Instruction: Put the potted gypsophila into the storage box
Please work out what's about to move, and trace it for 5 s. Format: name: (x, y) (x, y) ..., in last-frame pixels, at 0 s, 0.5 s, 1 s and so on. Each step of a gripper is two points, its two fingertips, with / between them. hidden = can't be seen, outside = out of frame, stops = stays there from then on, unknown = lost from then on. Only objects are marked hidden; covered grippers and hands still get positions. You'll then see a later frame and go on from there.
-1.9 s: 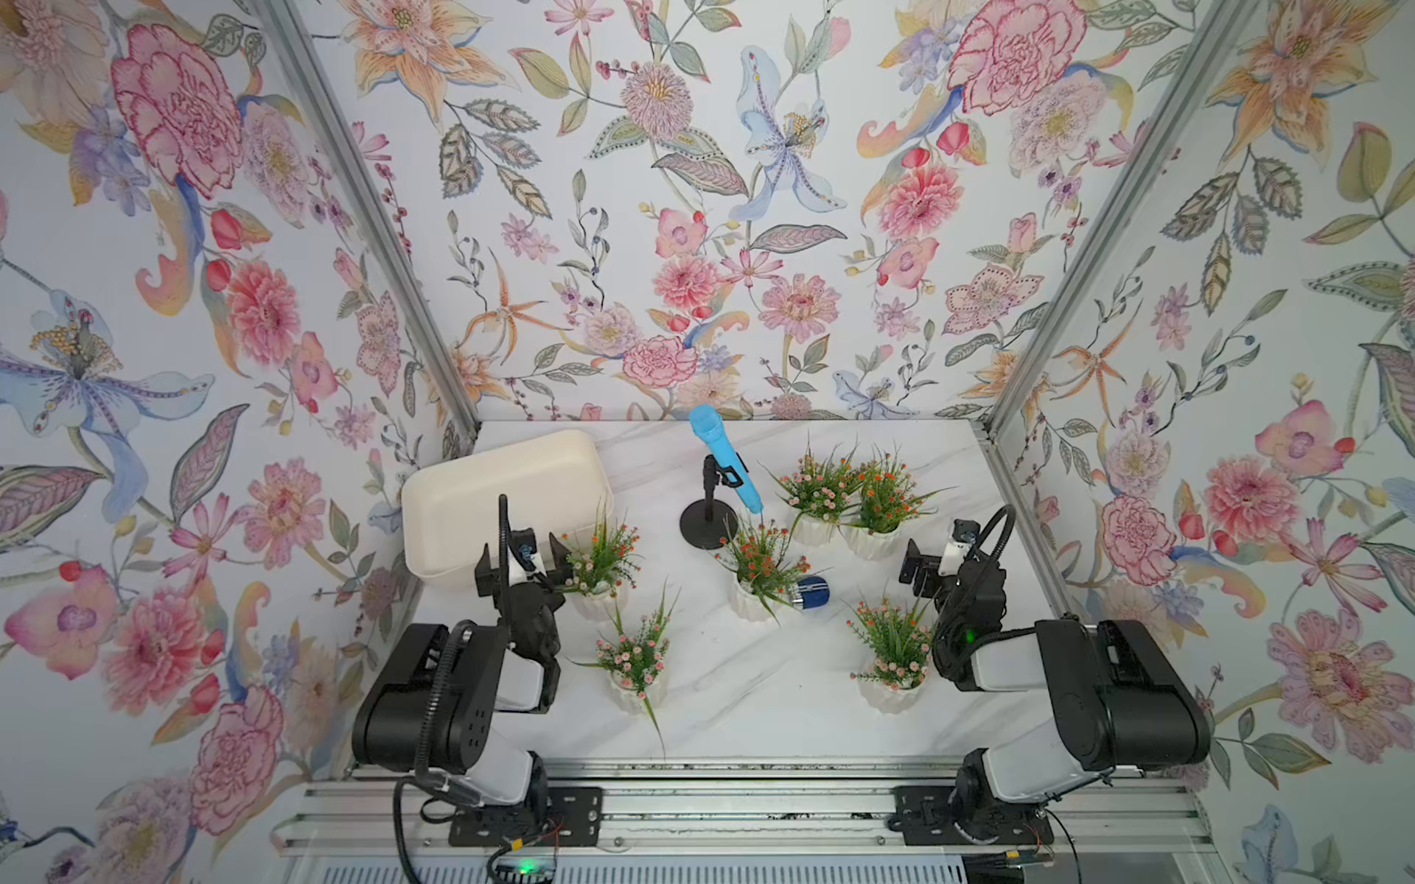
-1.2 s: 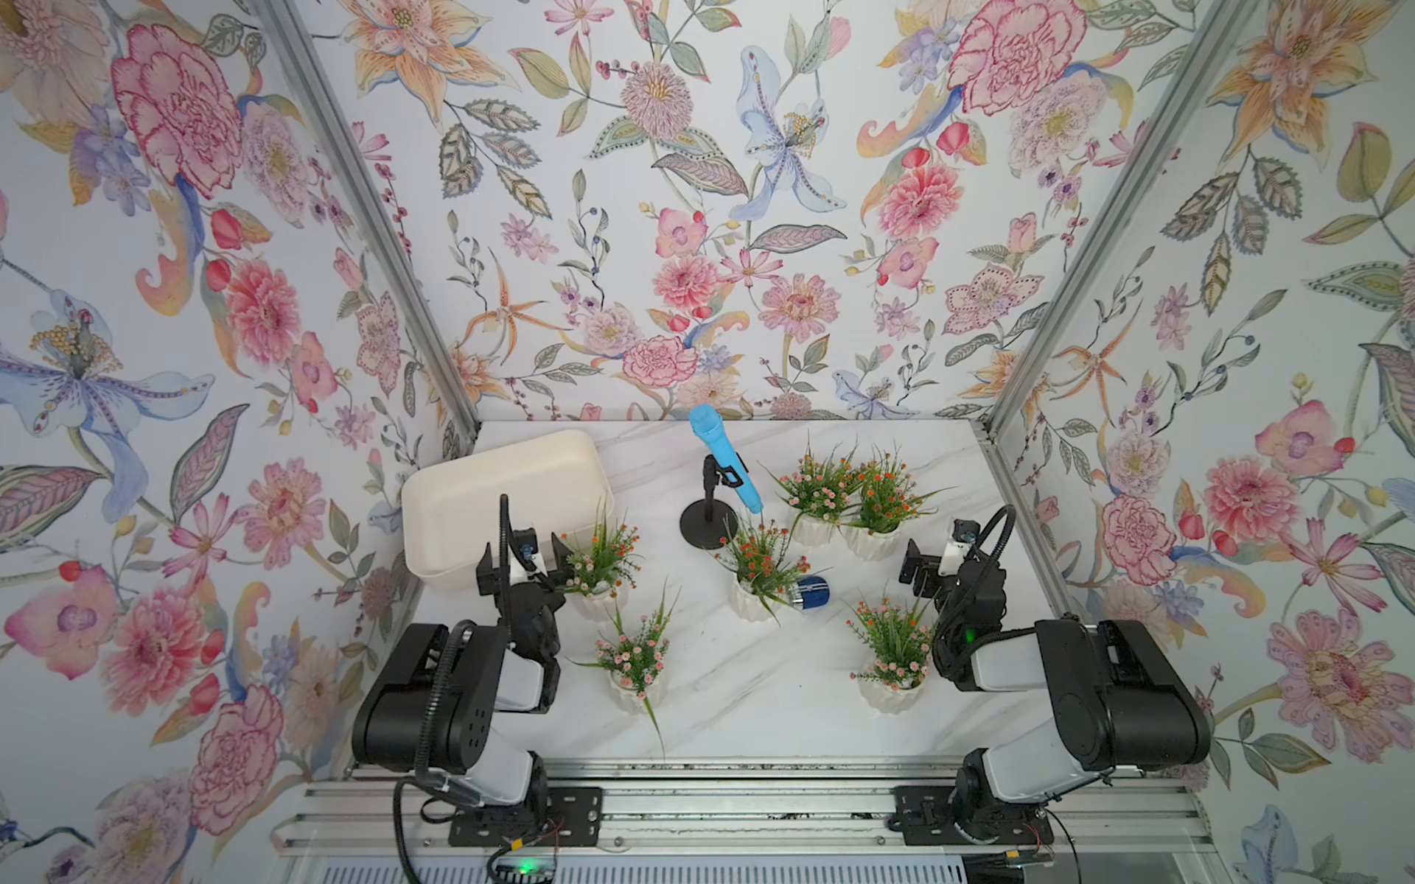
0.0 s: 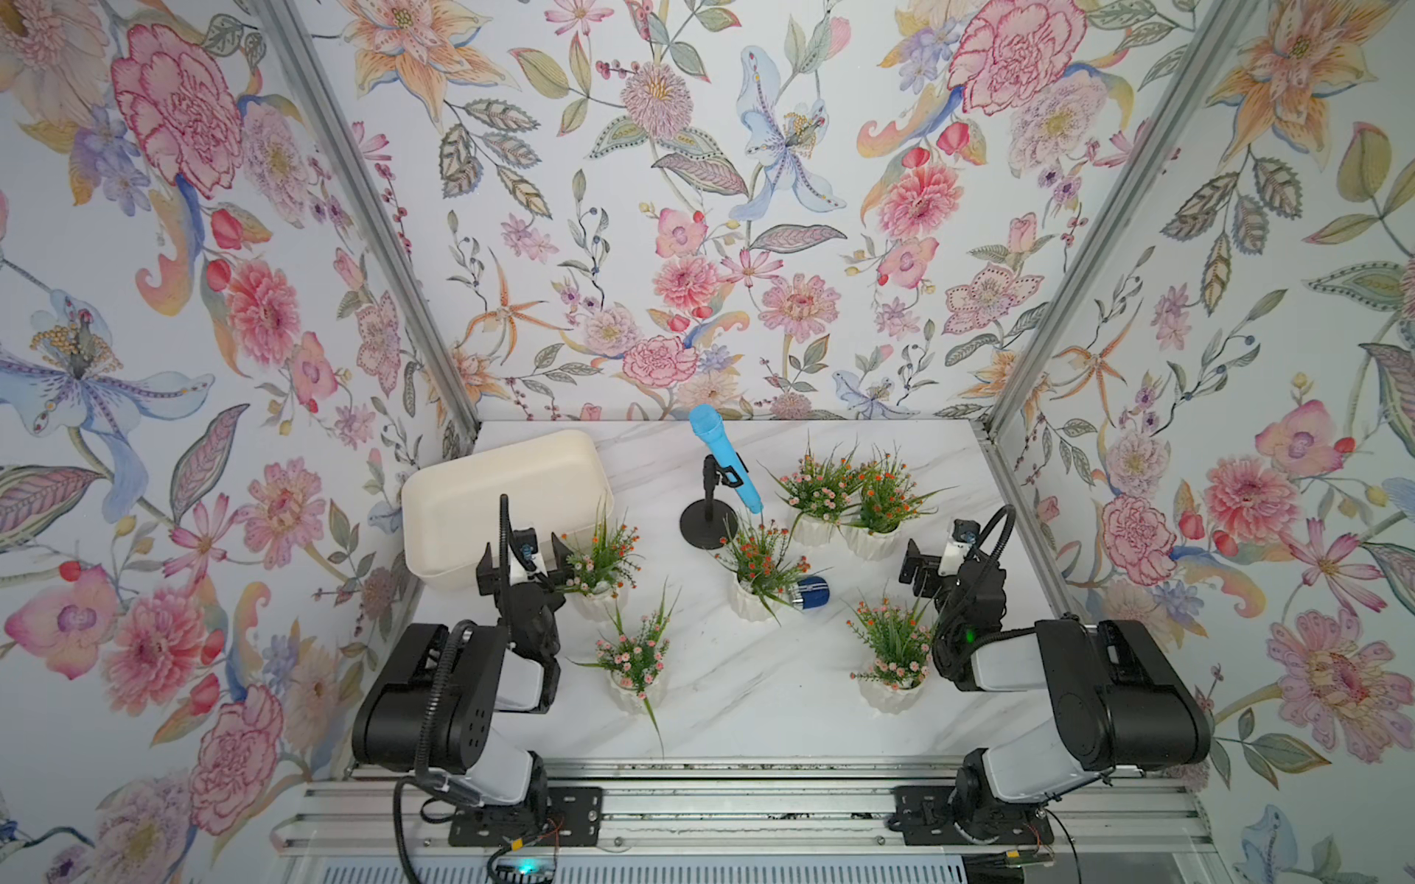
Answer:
robot's left gripper: (492, 545)/(551, 537) (492, 545)/(551, 537) (489, 547)/(549, 538) (462, 512)/(528, 496) (518, 423)/(583, 407) (605, 453)/(658, 443) (565, 448)/(620, 430) (526, 537)/(588, 518) (524, 623)/(579, 604) (549, 666)/(589, 653) (572, 666)/(603, 655)
robot's right gripper: (911, 543)/(968, 549) (911, 543)/(968, 549) (911, 544)/(968, 550) (910, 467)/(971, 475) (802, 461)/(849, 475) (755, 454)/(794, 472) (778, 439)/(824, 460) (863, 482)/(920, 507) (793, 511)/(850, 524) (791, 541)/(848, 551) (825, 544)/(881, 552)

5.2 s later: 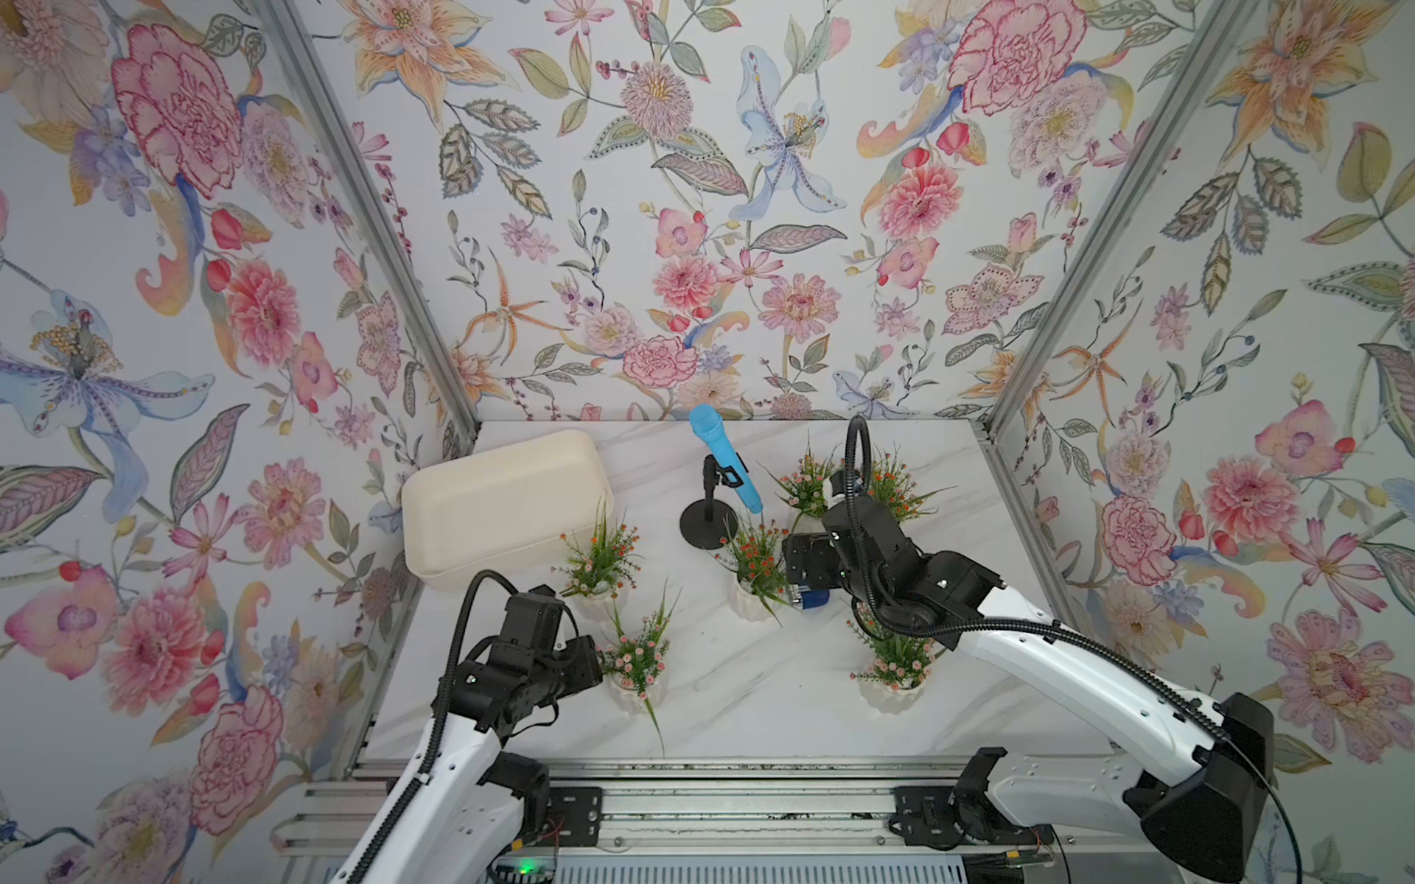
potted plant with pink flowers: (634, 665) (637, 667) (635, 666) (629, 658) (625, 632) (624, 556) (596, 502) (526, 481) (466, 476) (436, 483) (430, 478)
robot's left gripper: (573, 668)/(603, 658) (589, 675)/(616, 669) (603, 669)/(612, 667) (602, 661)/(607, 660) (592, 640)/(597, 638) (600, 546)/(606, 545) (569, 476)/(574, 475) (490, 464)/(494, 461) (438, 494)/(441, 490) (421, 510)/(424, 506) (403, 510)/(419, 487)
robot's right gripper: (785, 545)/(844, 541) (720, 558)/(777, 540) (714, 554)/(771, 535) (686, 556)/(740, 530) (695, 541)/(750, 516) (737, 514)/(793, 491) (731, 504)/(786, 482) (665, 452)/(713, 427) (661, 451)/(708, 427) (676, 437)/(723, 419) (676, 434)/(723, 415)

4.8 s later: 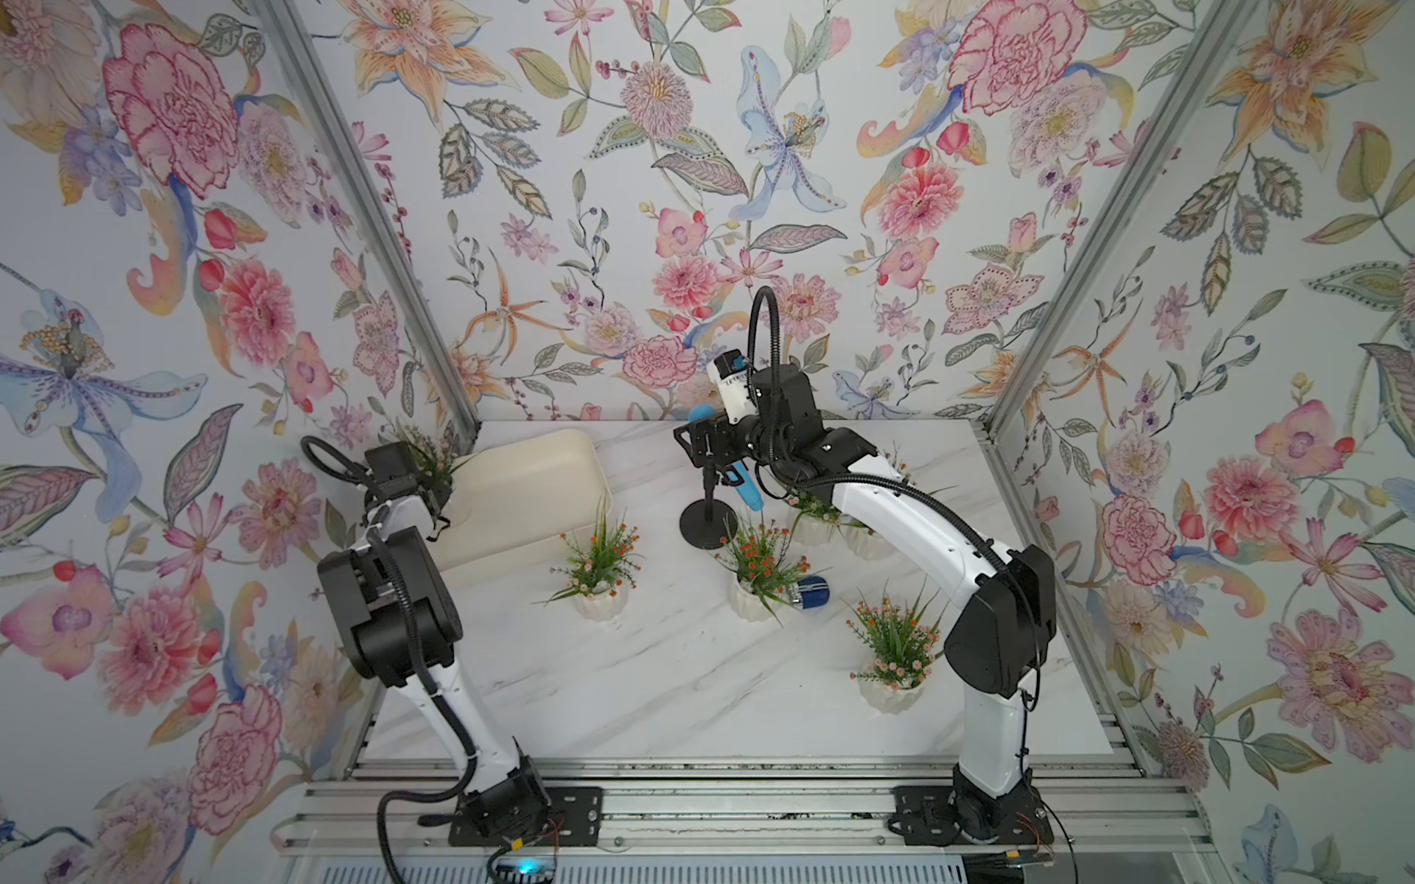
potted plant with red flowers: (599, 572) (599, 572) (599, 572) (599, 572) (599, 572) (599, 572) (597, 571) (595, 568) (586, 530) (546, 480) (497, 497)
robot's left gripper: (415, 511)/(426, 495) (396, 471)/(422, 445) (450, 511)/(484, 490) (482, 610)/(516, 590) (530, 598)/(561, 583) (553, 585)/(579, 573) (563, 578)/(577, 572) (569, 575)/(574, 573) (551, 552)/(556, 550) (508, 494)/(513, 492) (465, 517)/(469, 514)
robot's right gripper: (676, 433)/(723, 414) (680, 449)/(727, 431) (686, 480)/(732, 453) (686, 543)/(730, 507) (711, 555)/(760, 522) (713, 550)/(764, 518) (698, 540)/(749, 508) (677, 533)/(726, 498) (661, 501)/(710, 466) (619, 460)/(664, 427) (607, 454)/(651, 426)

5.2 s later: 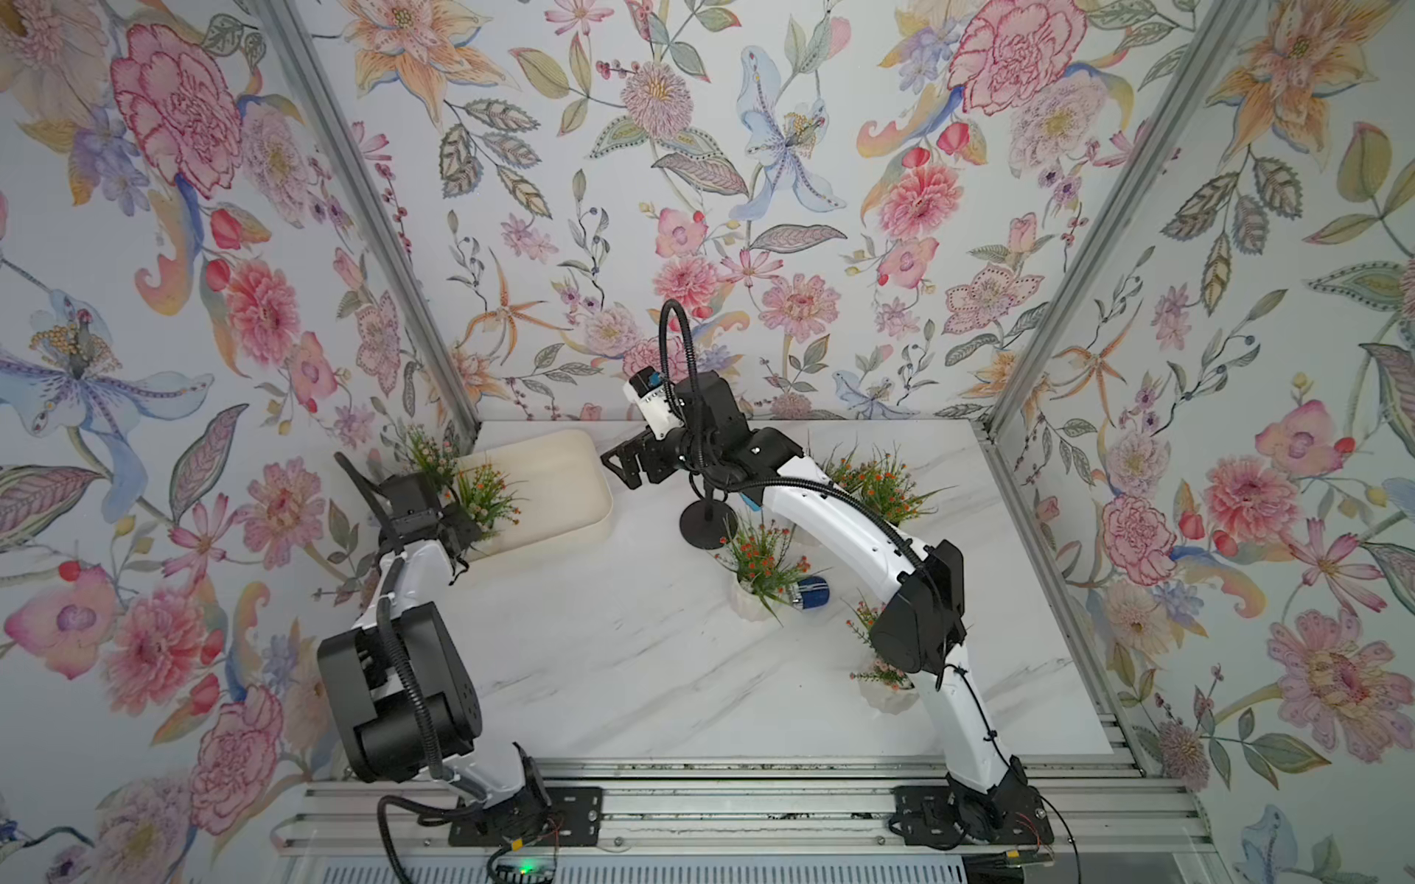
potted plant with red flowers: (478, 504) (438, 530) stops
potted plant with orange flowers: (761, 575) (761, 575) (761, 575) (761, 575) (761, 575) (761, 575) (761, 575) (763, 575) (755, 572) (739, 567) (650, 537)
robot's left gripper: (446, 534)/(451, 530) (417, 558)/(421, 554) (404, 554)/(416, 540) (416, 525)/(438, 505) (527, 527)/(552, 514) (672, 568)/(695, 565) (723, 568)/(744, 569) (738, 567)/(755, 569) (742, 565)/(748, 566) (717, 560)/(723, 561) (624, 541)/(630, 539)
robot's right gripper: (602, 459)/(645, 432) (598, 462)/(640, 436) (604, 458)/(648, 433) (651, 497)/(699, 465) (752, 540)/(808, 510) (823, 540)/(886, 524) (846, 567)/(910, 555) (845, 572)/(909, 559) (845, 572)/(909, 559) (813, 553)/(875, 534) (741, 496)/(797, 471)

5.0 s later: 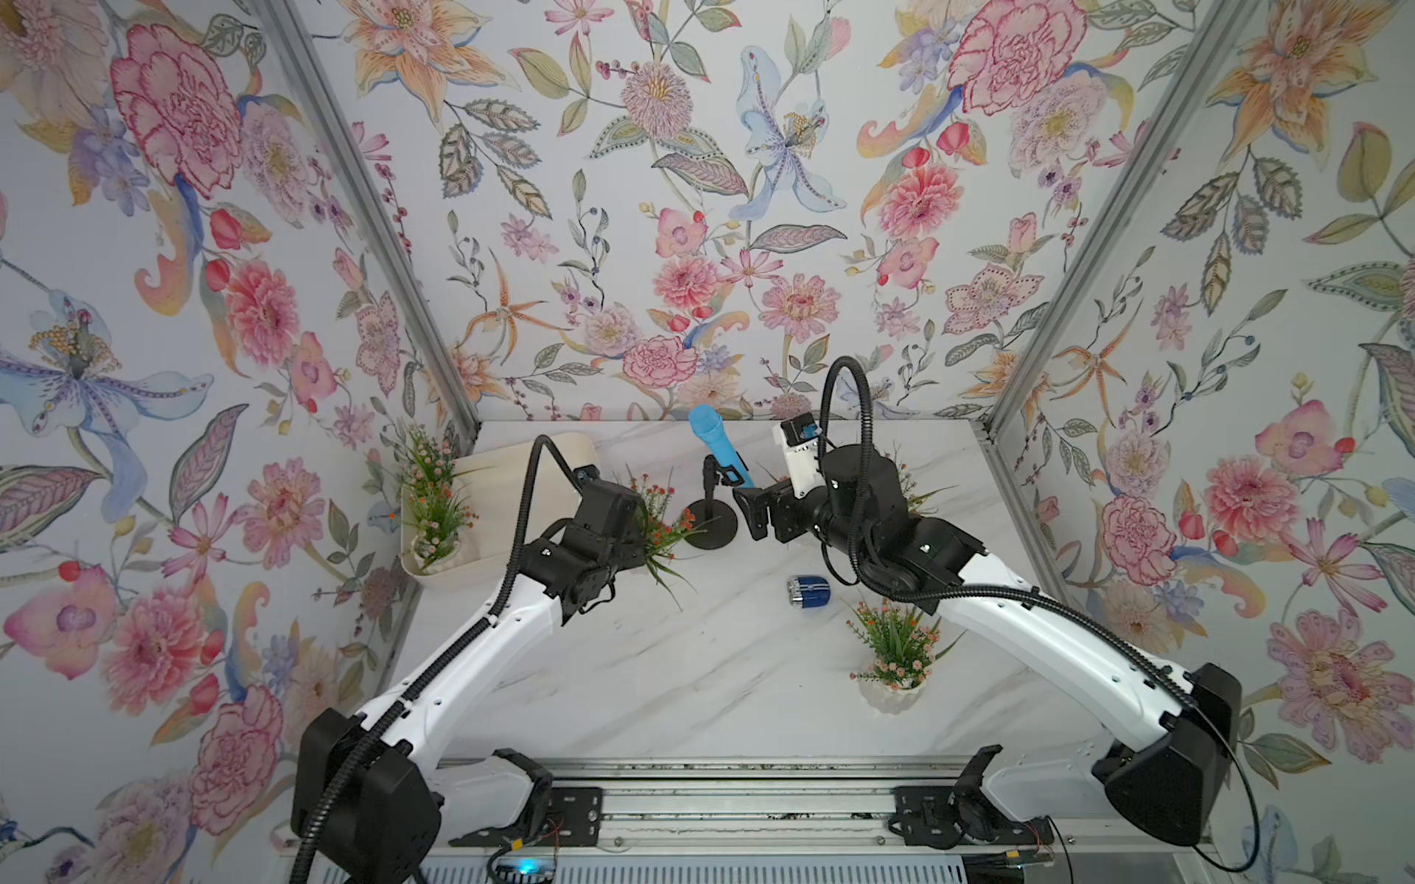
potted plant with orange flowers: (643, 535) (558, 497) (514, 479) (501, 470) (492, 468) stops
robot's left gripper: (615, 538)/(621, 537) (532, 510)/(537, 507) (493, 499)/(498, 496) (474, 476)/(479, 473) (460, 476)/(468, 470) (449, 467)/(471, 453) (476, 439)/(508, 424) (589, 472)/(623, 466) (747, 550)/(780, 558) (820, 605)/(850, 619) (835, 631)/(864, 649)
robot's right gripper: (735, 492)/(791, 467) (668, 444)/(720, 419) (638, 424)/(689, 400) (640, 414)/(692, 392) (645, 416)/(696, 395) (648, 422)/(701, 400) (696, 455)/(752, 432) (793, 478)/(856, 469) (914, 542)/(977, 564) (925, 604)/(974, 642) (901, 626)/(935, 664)

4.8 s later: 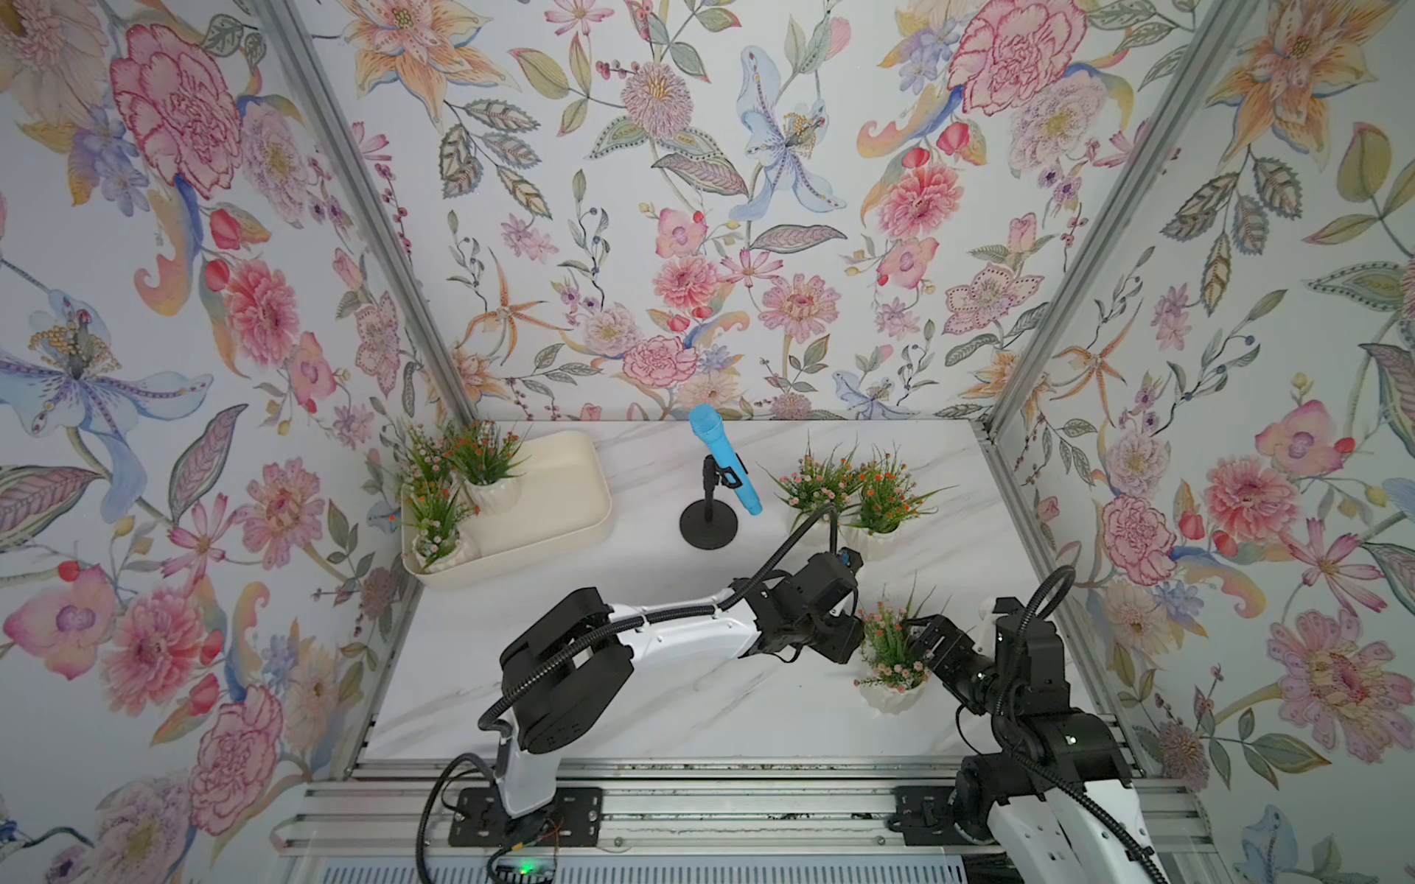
potted plant with pink flowers: (893, 659) (891, 661) (882, 663) (875, 663) (876, 660) (875, 658) (855, 639) (775, 574) (645, 503) (543, 483) (504, 486)
robot's left gripper: (834, 624)/(864, 641) (841, 639)/(870, 657) (842, 641)/(871, 657) (837, 640)/(864, 653) (843, 637)/(861, 648) (851, 641)/(861, 647) (845, 633)/(850, 636) (769, 577)/(775, 579) (621, 502)/(627, 501) (521, 492)/(527, 490) (485, 505)/(490, 503)
robot's right gripper: (902, 624)/(940, 662) (899, 630)/(927, 669) (891, 623)/(910, 661) (877, 617)/(901, 653) (888, 595)/(921, 628) (915, 577)/(955, 611) (920, 566)/(964, 598) (892, 526)/(939, 550) (739, 454)/(795, 444) (652, 417)/(708, 394) (638, 402)/(695, 377)

